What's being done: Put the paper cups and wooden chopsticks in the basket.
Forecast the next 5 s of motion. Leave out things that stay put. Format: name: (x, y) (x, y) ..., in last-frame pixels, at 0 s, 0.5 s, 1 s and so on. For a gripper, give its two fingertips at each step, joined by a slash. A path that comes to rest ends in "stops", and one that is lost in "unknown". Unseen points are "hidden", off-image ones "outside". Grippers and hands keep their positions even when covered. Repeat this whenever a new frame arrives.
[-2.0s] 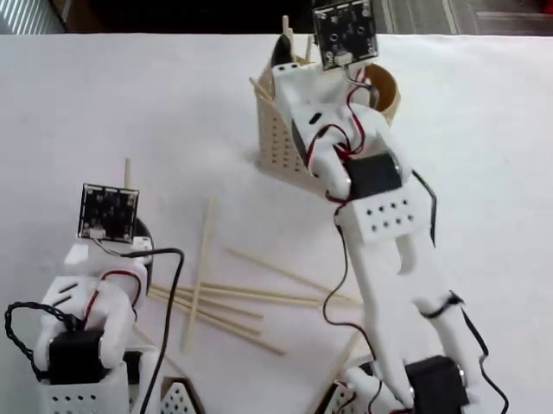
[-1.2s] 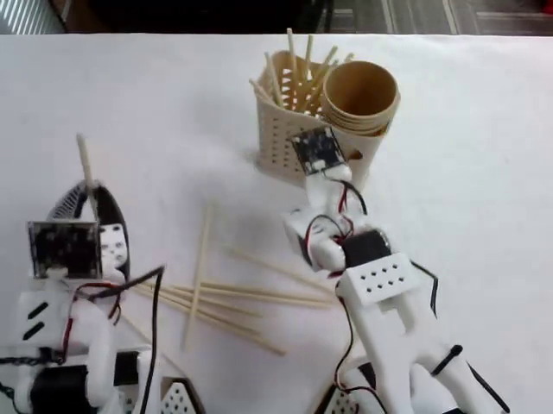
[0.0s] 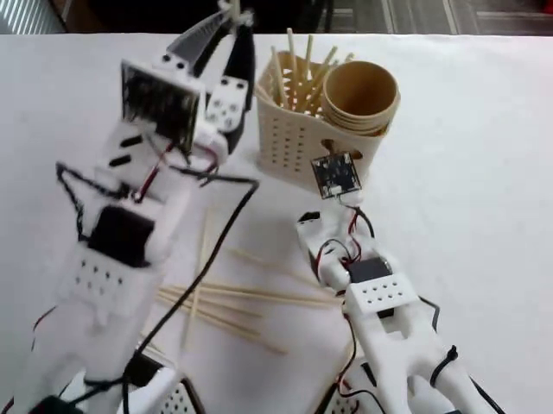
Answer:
wooden chopstick: (230, 76) (278, 69) (300, 97) stops
wooden chopstick: (350, 347) (350, 347) (350, 347) (350, 347) (350, 347) (350, 347) (350, 347) (355, 341) (382, 294) (387, 282) (386, 283)
left gripper: (228, 12)/(245, 17) (276, 9)/(288, 11) (273, 36)/(308, 45) (179, 79)/(216, 88) (141, 140)/(176, 144) (143, 179)/(174, 181) (149, 197)/(178, 200) (150, 201)/(179, 204) (159, 208)/(186, 212) (169, 217)/(194, 222) (179, 226)/(203, 232)
right gripper: (308, 217)/(332, 210) (308, 217)/(332, 210) (308, 217)/(332, 210) (308, 219)/(332, 212) (335, 236)/(359, 232) (367, 257)/(391, 258) (373, 285)/(394, 289) (384, 292)/(396, 298) (411, 245)/(419, 250) (416, 234)/(424, 239) (415, 234)/(423, 240)

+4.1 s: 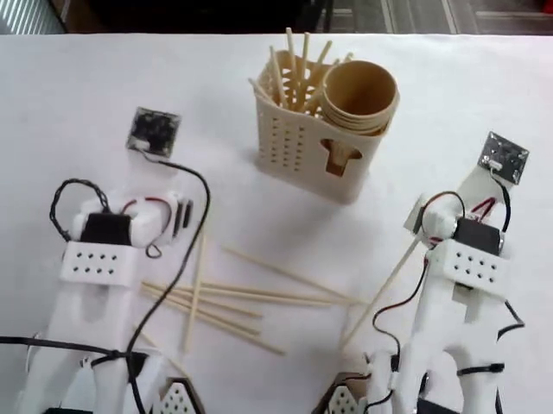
wooden chopstick: (388, 282) (387, 282) (386, 283) (385, 283) (388, 279) (384, 266) (357, 214) (333, 119) (315, 69) (307, 84) (306, 109)
wooden chopstick: (199, 276) (198, 277) (198, 278) (198, 279) (173, 258) (154, 241) hidden hidden (149, 229) stops
left gripper: (161, 210)/(188, 214) (171, 219)/(196, 224) (181, 228)/(205, 234) (192, 237)/(213, 244) (176, 216)/(191, 221) (164, 196)/(172, 200) (162, 181)/(171, 184) (157, 179)/(166, 181) (153, 185)/(163, 187) stops
right gripper: (416, 233)/(424, 238) (416, 234)/(423, 239) (415, 235)/(423, 240) (414, 235)/(422, 241) (416, 230)/(424, 235) (411, 211)/(420, 216) (377, 137)/(388, 139) (342, 45)/(355, 45) (317, 5)/(329, 4) (296, 51)/(314, 45) (273, 123)/(302, 112)

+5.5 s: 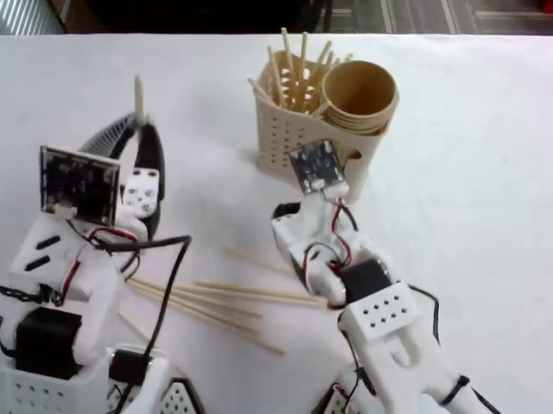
wooden chopstick: (145, 170) (199, 102) (238, 95) (278, 89) (289, 105) stops
left gripper: (134, 116)/(148, 120) (194, 46)/(208, 48) (237, 31)/(257, 34) (279, 16)/(305, 20) (276, 10)/(309, 19) (234, 66)/(266, 82) (193, 129)/(226, 147) (127, 173)/(162, 178) (112, 198)/(146, 199) (88, 200)/(121, 198) (88, 200)/(121, 198)
right gripper: (283, 208)/(308, 198) (302, 207)/(328, 207) (302, 207)/(328, 207) (302, 208)/(328, 208) (302, 208)/(328, 208) (301, 213)/(327, 212) (301, 216)/(327, 214) (302, 221)/(327, 216) (264, 283)/(281, 265) (242, 305)/(254, 286) (241, 299)/(252, 282)

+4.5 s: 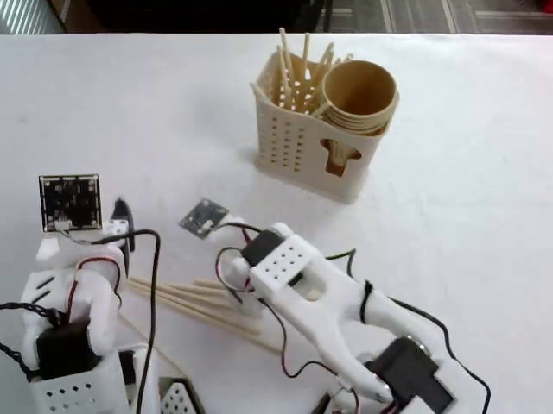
wooden chopstick: (271, 293) (271, 296) (271, 299) (271, 300) (268, 301) (264, 309) (270, 293) (300, 267) (328, 240) (338, 229) (339, 229)
wooden chopstick: (251, 296) (253, 296) (256, 295) (255, 295) (256, 297) (251, 303) (259, 283) (290, 256) (318, 237) (328, 230) (328, 230)
left gripper: (88, 200)/(121, 198) (88, 200)/(121, 198) (88, 200)/(121, 198) (88, 200)/(121, 198) (88, 200)/(121, 198) (88, 200)/(121, 198) (88, 200)/(121, 198) (97, 201)/(130, 201) (139, 235)/(161, 249) (173, 272)/(183, 296) (188, 296)/(190, 322)
right gripper: (242, 305)/(254, 286) (241, 299)/(252, 282) (240, 292)/(249, 278) (239, 284)/(245, 275) (236, 294)/(248, 276) (230, 292)/(238, 279) (239, 269)/(247, 260) (281, 250)/(290, 245) (318, 235)/(327, 233) (330, 230)/(339, 229) (331, 230)/(340, 229)

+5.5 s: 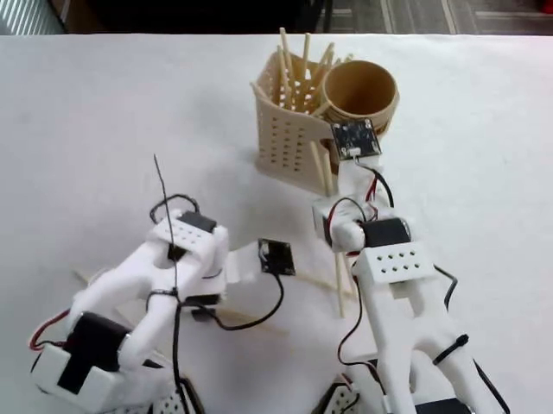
wooden chopstick: (188, 300) (185, 302) (178, 273) (169, 252) hidden hidden (233, 87) (273, 55) (292, 75) (289, 97) (288, 98)
wooden chopstick: (188, 304) (185, 304) (178, 275) (170, 254) hidden hidden (235, 88) (274, 56) (294, 77) (292, 101) (291, 105)
wooden chopstick: (211, 313) (206, 303) (199, 267) (192, 244) (192, 190) (211, 125) (238, 65) (276, 38) (292, 63) (282, 92) (279, 94)
wooden chopstick: (132, 324) (125, 333) stops
left gripper: (205, 296)/(202, 319) (206, 299)/(206, 310) (197, 262)/(200, 273) (187, 241)/(193, 252) (180, 187)/(188, 196) (205, 115)/(215, 120) (234, 45)/(247, 48) (272, 7)/(287, 10) (297, 16)/(317, 22) (271, 38)/(302, 50) (203, 71)/(240, 90)

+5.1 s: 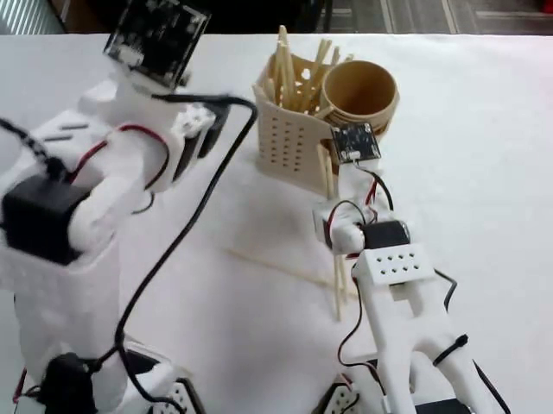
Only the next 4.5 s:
wooden chopstick: (338, 230) (328, 234) (319, 238) (299, 233) (265, 214) (251, 206) stops
wooden chopstick: (330, 233) (327, 235) (325, 238) (316, 206) (298, 124) (285, 54) (300, 58) (303, 101) stops
left gripper: (189, 78)/(227, 98) (169, 129)/(197, 142) (148, 180)/(166, 187) (135, 214)/(147, 216) (134, 221)/(146, 223) (134, 224)/(145, 226) (134, 224)/(145, 226) (131, 224)/(142, 226) (117, 224)/(128, 224) (114, 223)/(125, 223)
right gripper: (331, 234)/(340, 232) (324, 227)/(334, 225) (318, 220)/(328, 217) (306, 181)/(317, 178) (287, 94)/(300, 91) (273, 15)/(287, 12) (289, 13)/(306, 10) (284, 78)/(314, 70) (255, 227)/(274, 211) (244, 269)/(259, 251)

